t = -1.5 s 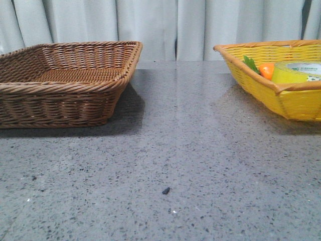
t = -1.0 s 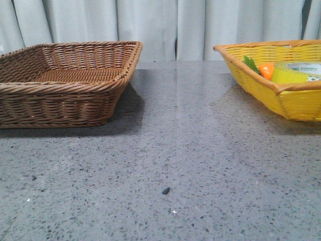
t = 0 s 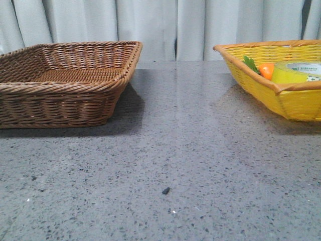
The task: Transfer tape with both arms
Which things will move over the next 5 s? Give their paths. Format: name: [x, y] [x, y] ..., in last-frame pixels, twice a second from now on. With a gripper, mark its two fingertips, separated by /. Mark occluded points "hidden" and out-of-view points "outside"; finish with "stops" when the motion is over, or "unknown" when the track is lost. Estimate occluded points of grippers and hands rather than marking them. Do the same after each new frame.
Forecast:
robot's right gripper: outside outside outside outside outside outside outside outside outside outside [305, 62]/outside

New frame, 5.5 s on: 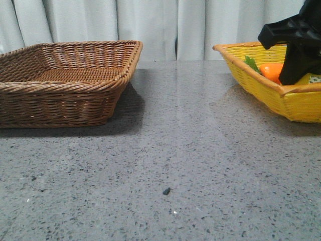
yellow tape roll: [315, 80] [316, 66] [285, 28] [233, 39] [194, 85] [193, 101] [192, 105] stops
robot's left gripper: outside outside outside outside outside outside outside outside outside [160, 3]/[189, 0] [208, 50]/[239, 52]
robot's right gripper: [315, 62]/outside [319, 51]/outside outside [195, 12]/[202, 12] [182, 61]/[188, 59] [181, 70]/[193, 67] [195, 5]/[201, 4] outside outside outside outside

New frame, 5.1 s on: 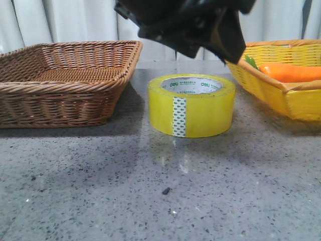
yellow tape roll: [192, 105] [192, 105] [192, 105] [183, 75] [141, 15] [60, 22] [61, 68] [62, 71] stops
robot's left gripper: [212, 64]/[243, 67] [219, 103]/[247, 110] [228, 111]/[241, 115] [238, 90]/[249, 92] [168, 7]/[176, 7] [95, 38]/[102, 39] [99, 79]/[106, 80] [94, 79]/[111, 80] outside outside outside

